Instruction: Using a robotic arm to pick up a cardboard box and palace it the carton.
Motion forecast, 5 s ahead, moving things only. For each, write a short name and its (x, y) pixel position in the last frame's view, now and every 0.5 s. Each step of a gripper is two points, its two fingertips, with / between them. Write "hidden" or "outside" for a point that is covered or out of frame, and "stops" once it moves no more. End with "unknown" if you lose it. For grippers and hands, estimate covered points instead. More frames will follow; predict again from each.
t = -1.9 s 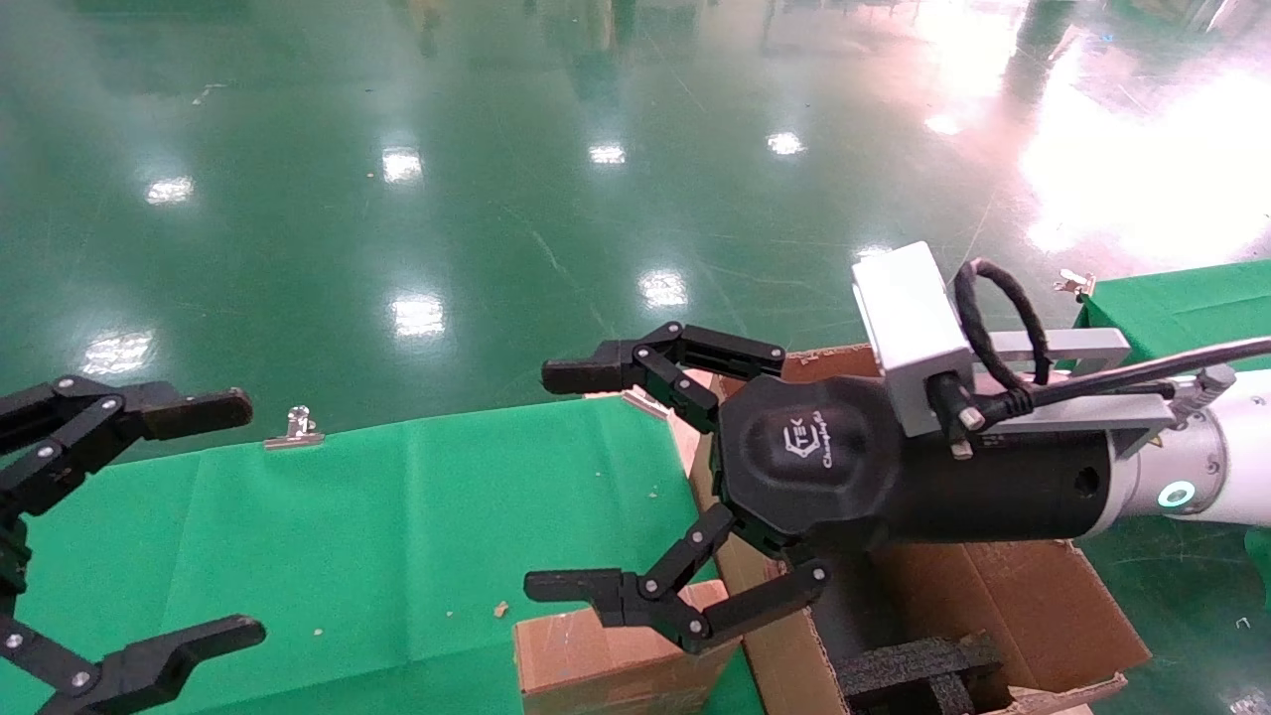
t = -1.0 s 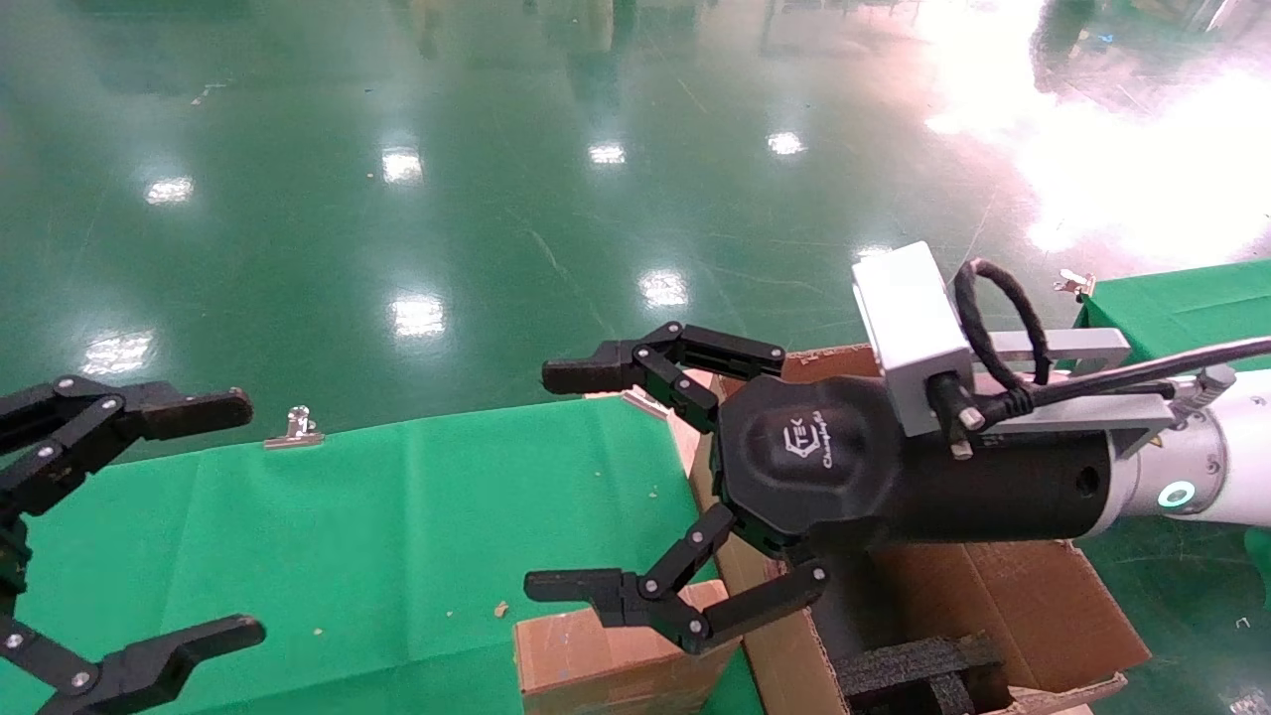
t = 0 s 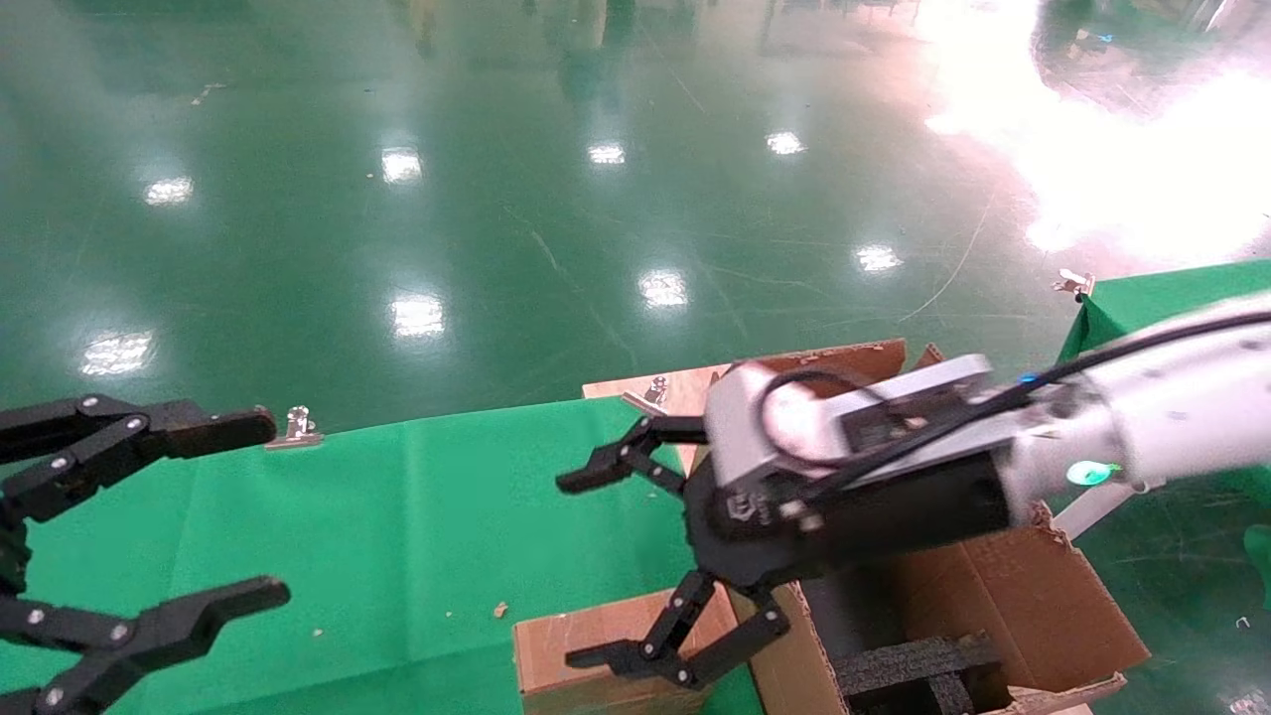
small brown cardboard box: (626, 671) (626, 671) (626, 671) (626, 671) (626, 671) (628, 671) (636, 646) (667, 518) (748, 448) (906, 467) (1018, 509)
robot's left gripper: (169, 606)/(158, 443) (192, 557)/(185, 474) (198, 524)/(195, 501) (197, 517)/(196, 506) (197, 533)/(193, 491) (182, 582)/(172, 456) (159, 620)/(147, 435) (152, 629)/(140, 430) stops
robot's right gripper: (574, 626)/(566, 487) (603, 658)/(579, 549) (638, 669)/(603, 573) (660, 679)/(617, 588) (658, 678)/(617, 593) (645, 666)/(618, 608) (625, 630)/(613, 602) (629, 502)/(621, 477) (746, 392)/(741, 367) (910, 402)/(906, 379) (1036, 484)/(1033, 463)

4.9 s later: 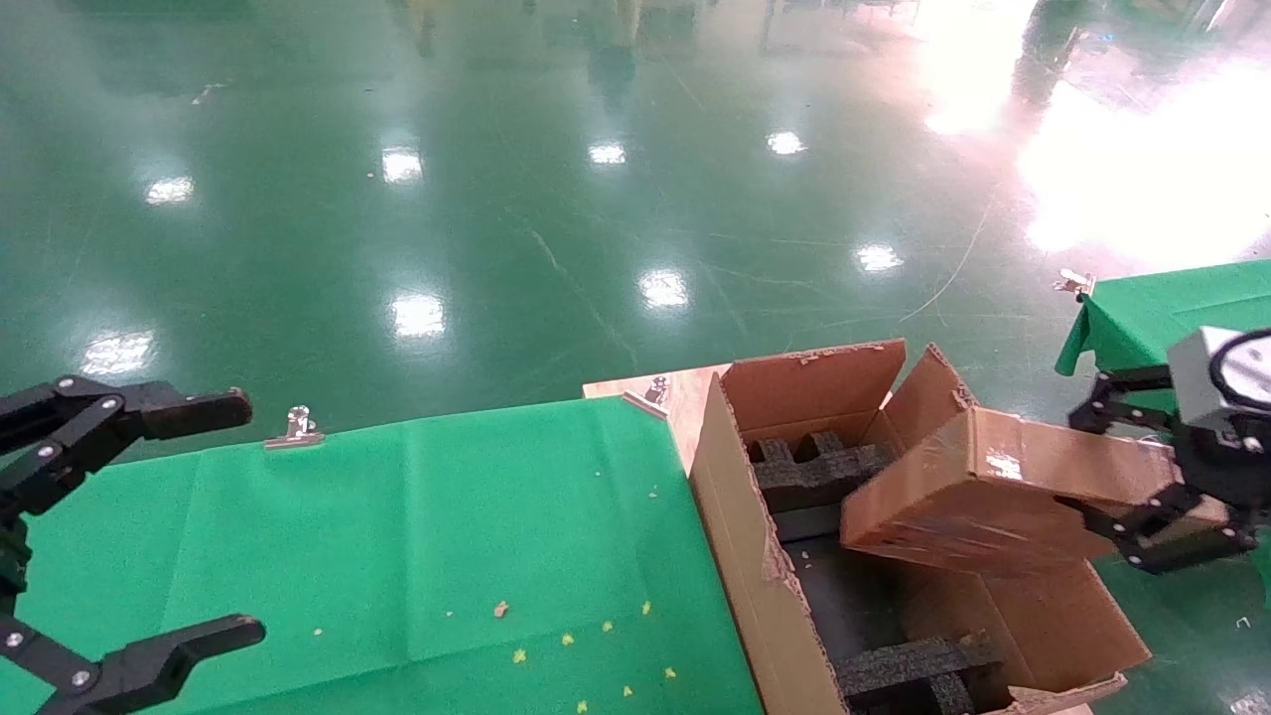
small brown cardboard box: (1021, 493) (1009, 574) (1009, 550) (986, 510) (995, 494) (1004, 501) (1001, 509) (989, 520) (967, 529) (951, 540) (942, 551)
robot's right gripper: (1017, 469)/(1014, 448) (1032, 538)/(1031, 518) (1011, 504)/(1015, 490) (993, 461)/(1002, 454) (1005, 463)/(1016, 459) (1012, 474)/(1023, 469) (1012, 477)/(1024, 473) (998, 488)/(1010, 486) (969, 502)/(981, 500) (953, 515)/(964, 512) (940, 534)/(951, 531)

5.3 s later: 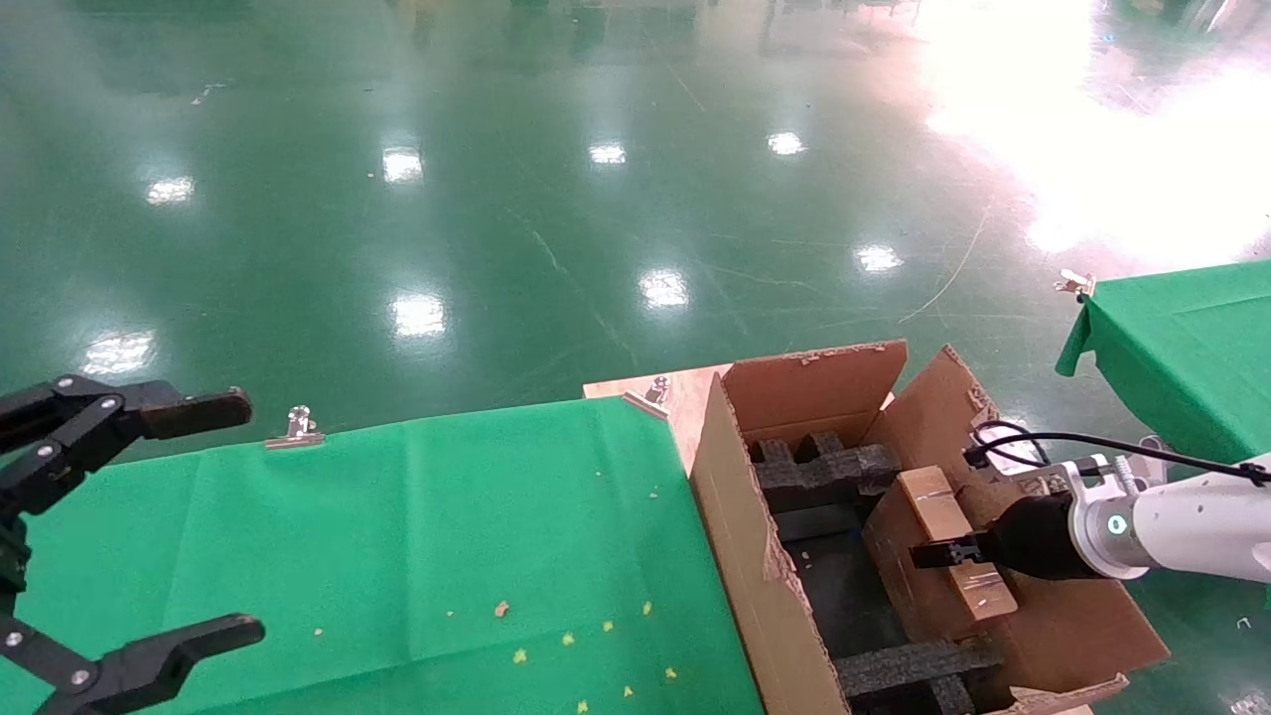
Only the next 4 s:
small brown cardboard box: (937, 556) (935, 558) (910, 578) stops
robot's right gripper: (932, 541)/(943, 538) (930, 539)/(949, 534) (927, 518)/(964, 508) (879, 438)/(930, 419) (828, 411)/(883, 378) (773, 411)/(822, 370) (662, 428)/(702, 365) (575, 465)/(604, 370) (542, 514)/(558, 378)

